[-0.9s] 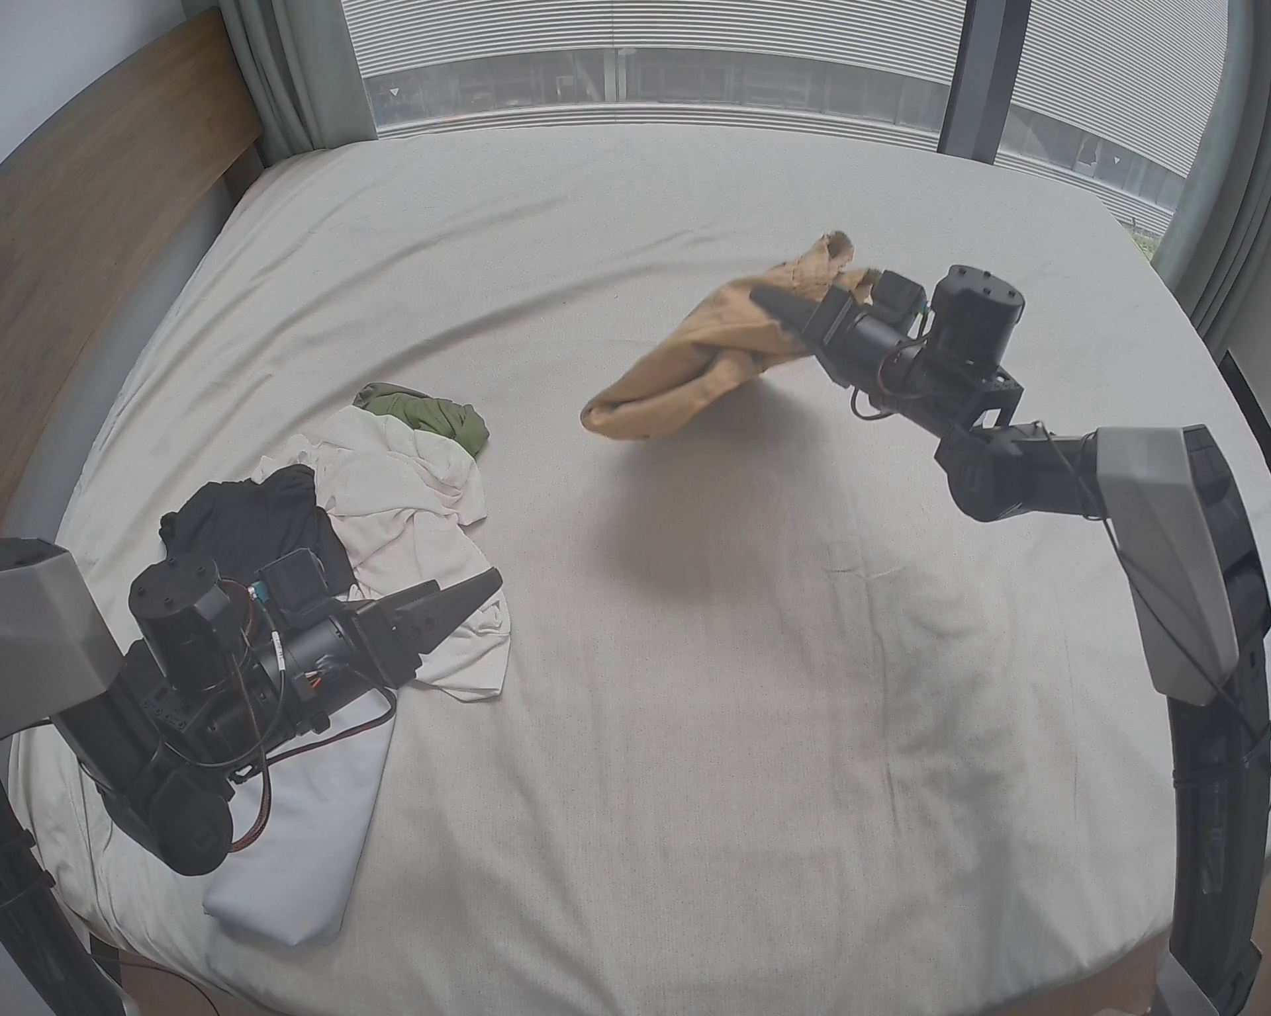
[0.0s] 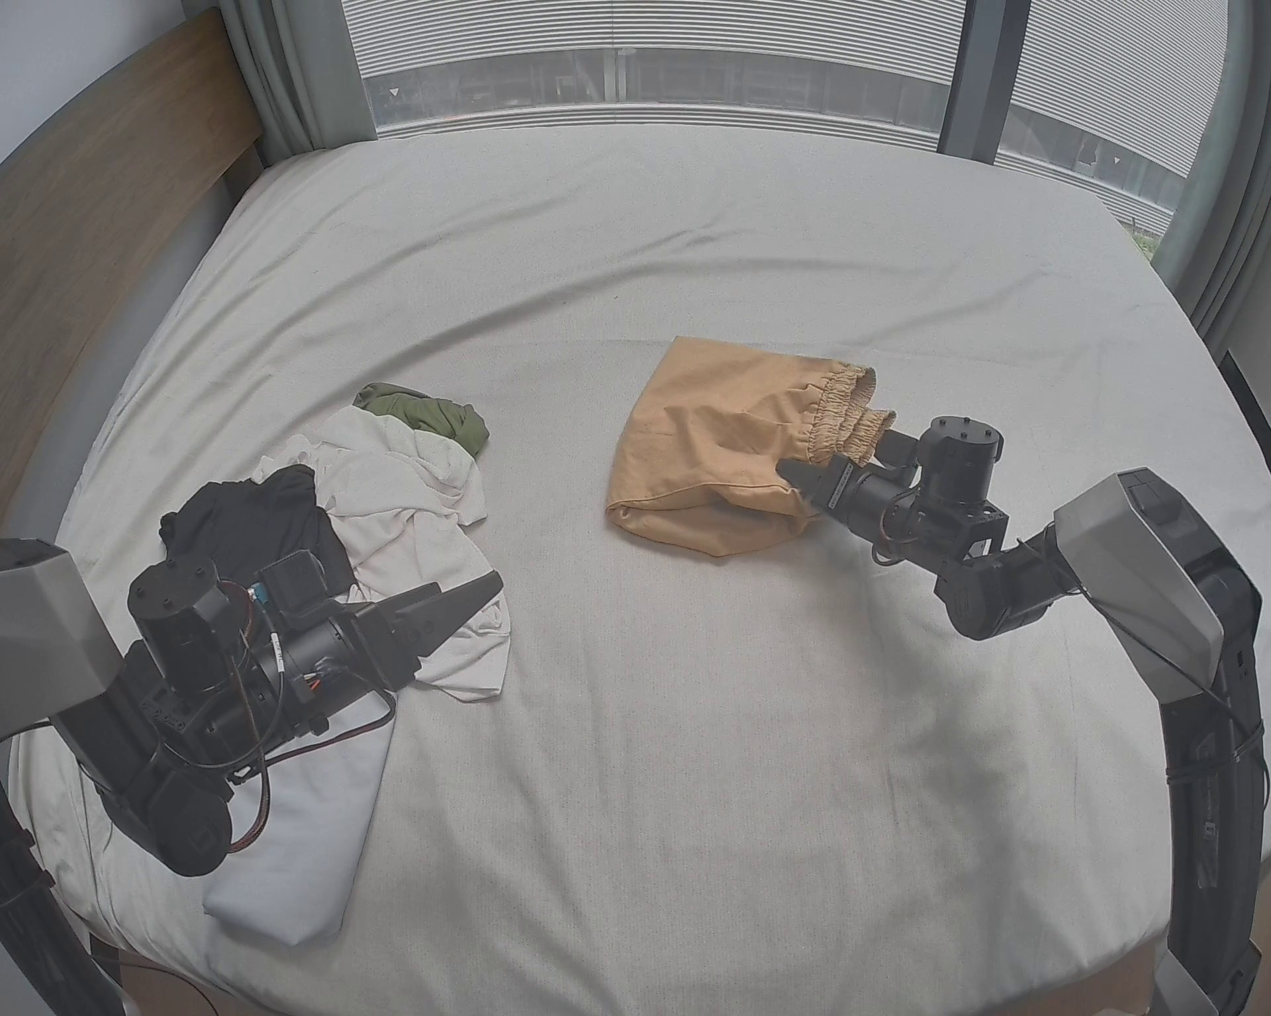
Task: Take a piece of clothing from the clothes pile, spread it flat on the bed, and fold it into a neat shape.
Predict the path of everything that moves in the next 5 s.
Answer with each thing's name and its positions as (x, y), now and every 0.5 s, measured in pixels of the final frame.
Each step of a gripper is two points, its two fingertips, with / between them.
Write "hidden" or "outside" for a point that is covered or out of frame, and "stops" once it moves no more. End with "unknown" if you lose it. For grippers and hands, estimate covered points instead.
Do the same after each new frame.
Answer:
robot's left gripper: (436, 586)/(495, 580) (441, 590)/(495, 576) (445, 586)/(499, 573) (448, 581)/(502, 576) (374, 558)/(418, 564) (283, 606)/(314, 652) (218, 697)/(244, 769) (136, 834)/(170, 929) (87, 839)/(148, 939) (78, 842)/(153, 905) (60, 850)/(150, 903)
robot's right gripper: (783, 464)/(791, 469) (781, 462)/(827, 486) (840, 486)/(895, 512) (913, 509)/(972, 522) (1011, 530)/(1059, 525) (1125, 568)/(1159, 547) (1214, 680)/(1230, 632) (1237, 828)/(1259, 755) (1235, 811)/outside (1235, 802)/outside (1195, 848)/(1260, 806)

